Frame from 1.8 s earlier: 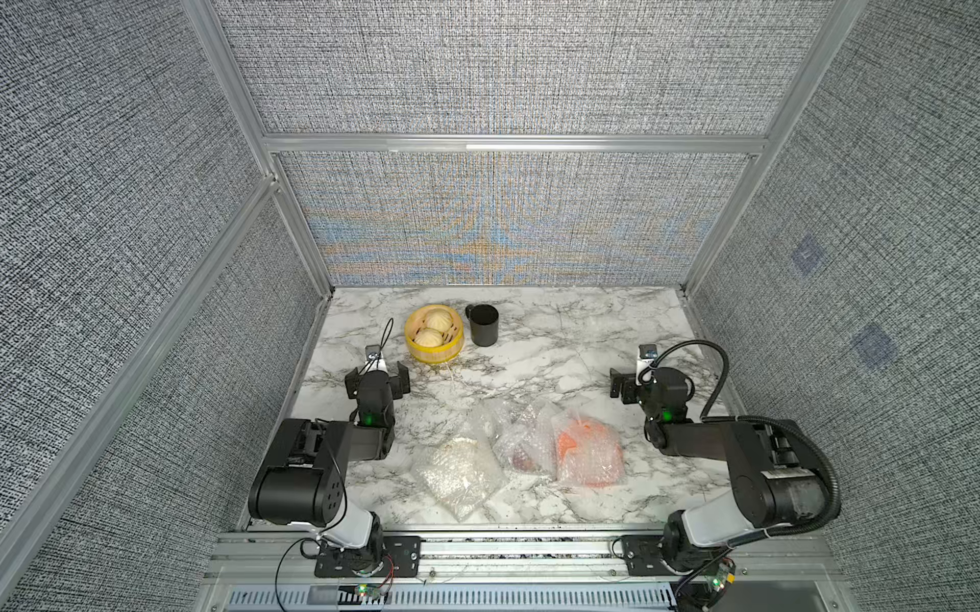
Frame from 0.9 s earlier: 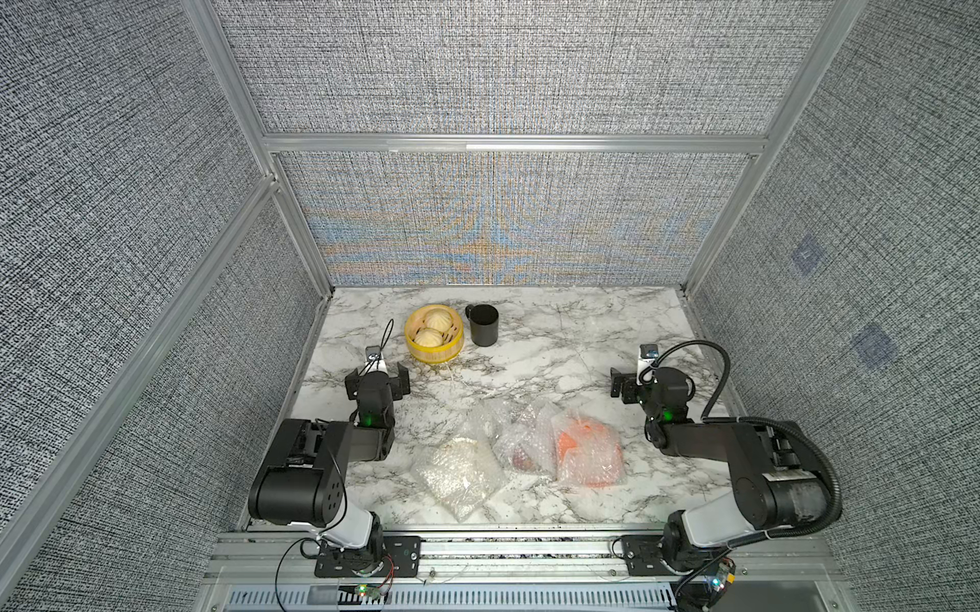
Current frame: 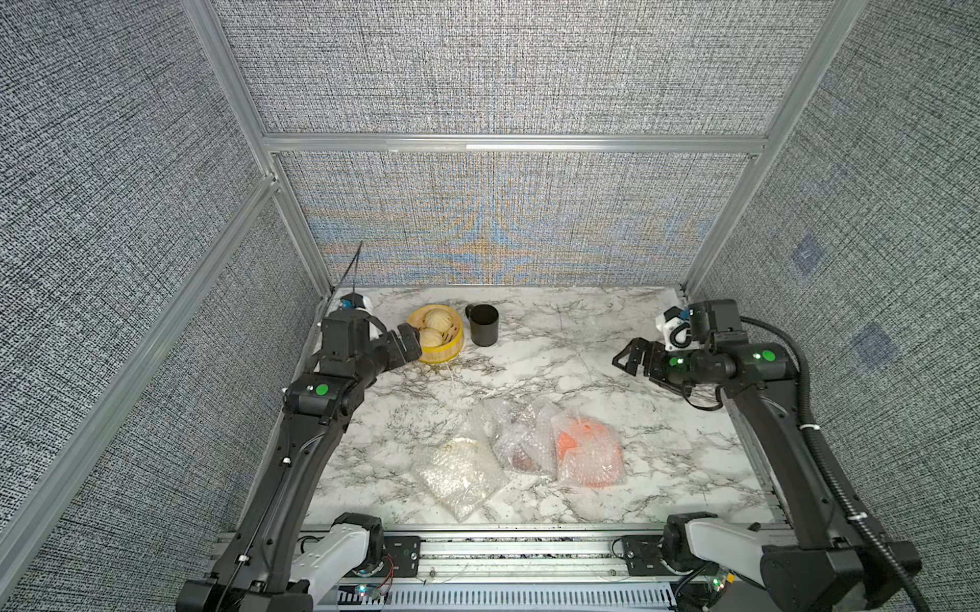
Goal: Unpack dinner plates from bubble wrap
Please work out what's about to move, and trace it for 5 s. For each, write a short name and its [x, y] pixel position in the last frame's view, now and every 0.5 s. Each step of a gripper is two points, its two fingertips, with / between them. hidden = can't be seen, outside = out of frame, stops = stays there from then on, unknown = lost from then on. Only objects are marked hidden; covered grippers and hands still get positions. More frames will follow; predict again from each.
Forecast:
orange plate in bubble wrap: [588, 451] [588, 451] [588, 451] [588, 451] [587, 450] [586, 447] [593, 428] stops
robot's left gripper: [377, 348]/[417, 334] [441, 427]/[478, 414] [498, 425]/[537, 422] [531, 434]/[566, 433] [556, 432]/[590, 429] [547, 405]/[580, 401] [546, 401]/[579, 399] [563, 382]/[594, 384] [557, 396]/[581, 418] [579, 396]/[598, 417] [576, 402]/[590, 419]
robot's right gripper: [614, 363]/[649, 378] [598, 428]/[632, 447] [594, 437]/[629, 458] [586, 429]/[623, 445] [590, 457]/[623, 476] [572, 489]/[603, 510] [590, 443]/[614, 469] [612, 406]/[637, 432] [623, 424]/[651, 450] [631, 434]/[658, 460] [629, 435]/[653, 460]

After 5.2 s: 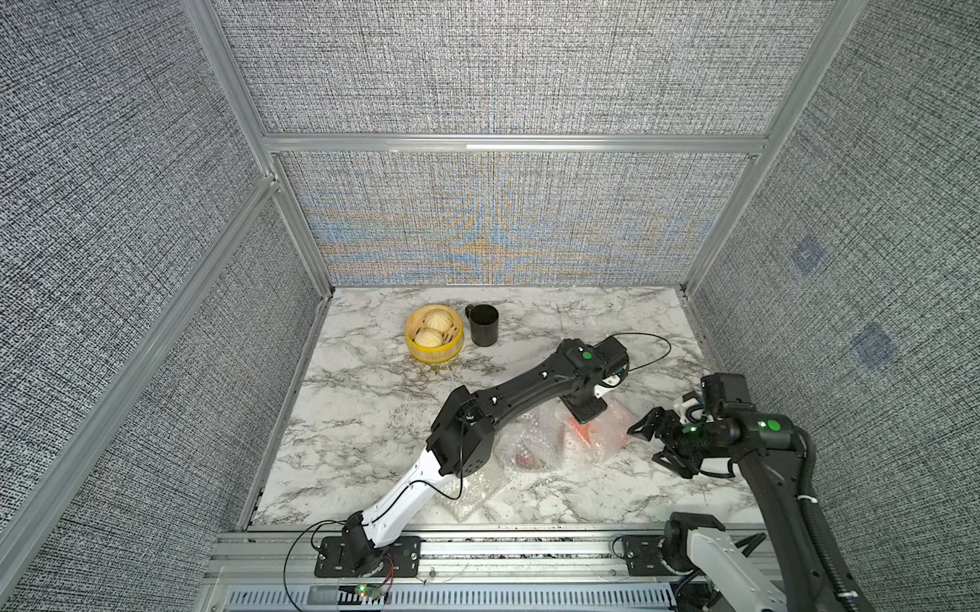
orange plate in bubble wrap: [597, 428] [597, 428] [591, 436] [589, 436] [586, 436] [580, 424] [580, 430] [578, 428] [577, 426] [575, 422] [571, 413]
robot's left gripper: [577, 406]/[587, 418] [587, 415]/[588, 416] [590, 423]/[590, 423] [593, 425]/[593, 425] [589, 422]/[590, 423] [572, 407]/[573, 408] [577, 410]/[578, 410] [554, 395]/[572, 400] [559, 392]/[586, 400] [551, 390]/[552, 390] [533, 389]/[555, 396]
robot's right gripper: [629, 432]/[653, 457] [627, 432]/[652, 456] [606, 435]/[633, 453] [600, 437]/[620, 449] [607, 444]/[616, 448] [618, 440]/[618, 440] [591, 424]/[591, 424] [587, 429]/[590, 432] [593, 418]/[601, 423] [593, 424]/[600, 429] [573, 398]/[592, 403]

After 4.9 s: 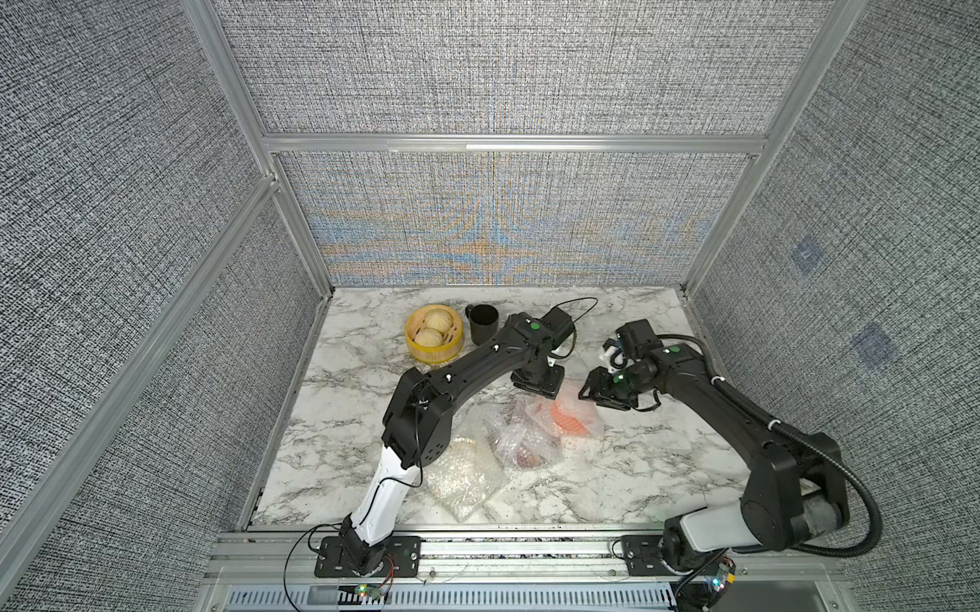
robot's right gripper: [579, 397]/[596, 402] [561, 412]/[580, 411] [596, 409]/[596, 409] [577, 419]/[593, 417] [583, 416]/[598, 411] [602, 418]/[603, 417] [612, 412]/[627, 416] [592, 409]/[608, 407] [609, 401]/[609, 401] [596, 402]/[608, 403] [591, 408]/[602, 409]

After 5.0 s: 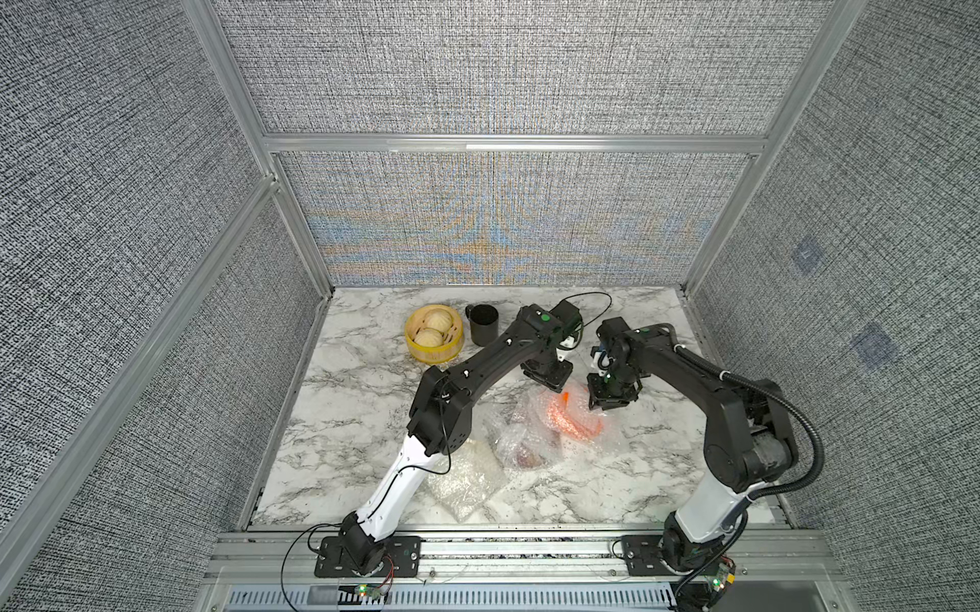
robot's left gripper: [543, 381]/[560, 390] [540, 384]/[556, 393] [566, 366]/[587, 391] [538, 358]/[564, 384] [573, 371]/[593, 396] [569, 386]/[582, 403] [579, 396]/[580, 397] [567, 383]/[568, 384] [554, 379]/[570, 384] [563, 381]/[577, 387] [559, 387]/[565, 390]
robot's right gripper: [591, 408]/[602, 409] [587, 409]/[607, 409] [611, 418]/[633, 424] [603, 419]/[624, 426] [614, 426]/[635, 433] [615, 428]/[634, 435] [608, 422]/[622, 428] [618, 428]/[625, 432] [614, 398]/[631, 405] [600, 391]/[614, 386] [596, 394]/[605, 385]

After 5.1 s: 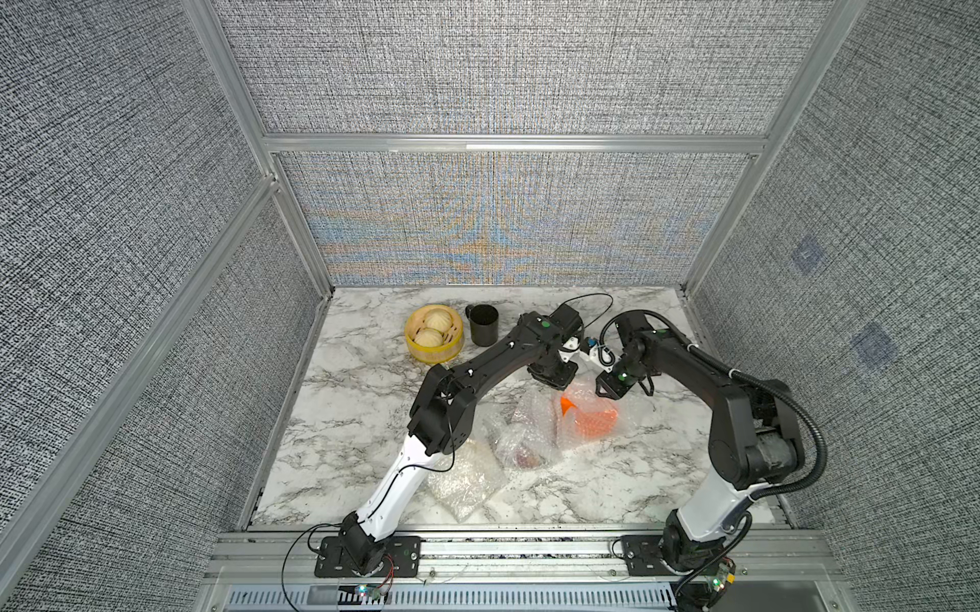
orange plate in bubble wrap: [586, 416] [588, 416] [588, 415] [587, 413] [585, 411] [587, 409] [591, 404] [597, 399] stops
robot's right gripper: [598, 394]/[605, 387] [607, 386]/[620, 377] [602, 393]/[613, 385] [610, 393]/[610, 393] [610, 404]/[624, 400] [600, 402]/[612, 390] [613, 382]/[614, 380] [584, 403]/[607, 381] [583, 390]/[604, 372] [585, 389]/[602, 375] [597, 378]/[598, 378]

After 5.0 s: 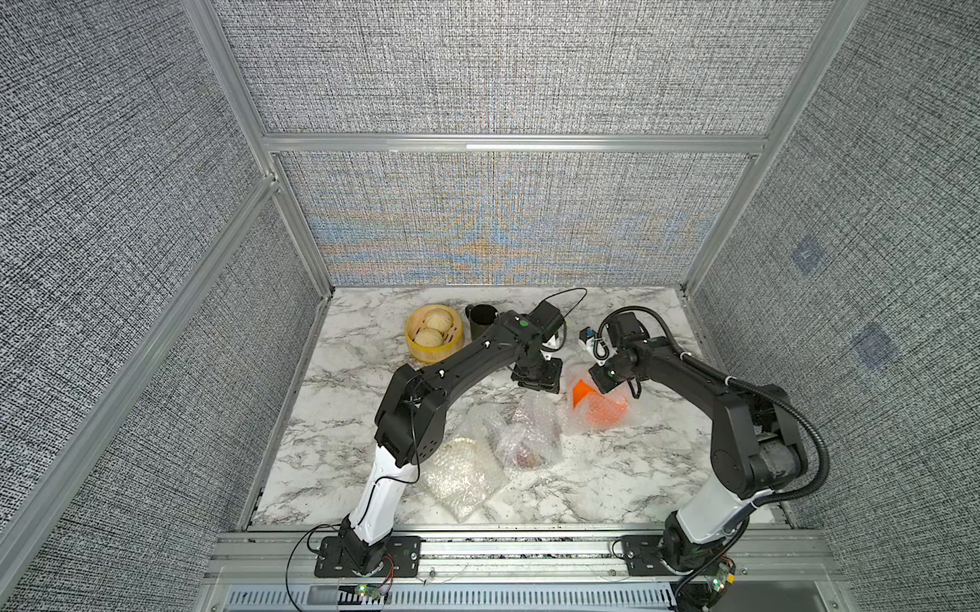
robot's left gripper: [542, 389]/[559, 392] [568, 406]/[577, 407] [569, 394]/[569, 394] [559, 395]/[564, 396] [551, 380]/[564, 382] [553, 380]/[568, 382] [567, 372]/[589, 377] [561, 393]/[562, 393] [576, 423]/[579, 423] [558, 419]/[582, 418] [557, 394]/[579, 396]
robot's right gripper: [597, 378]/[598, 378] [600, 384]/[600, 383] [627, 369]/[628, 369] [624, 371]/[659, 364] [624, 383]/[636, 381] [633, 396]/[635, 396] [621, 366]/[640, 371] [607, 397]/[623, 409] [603, 411]/[622, 428] [595, 409]/[620, 415] [607, 441]/[613, 442]

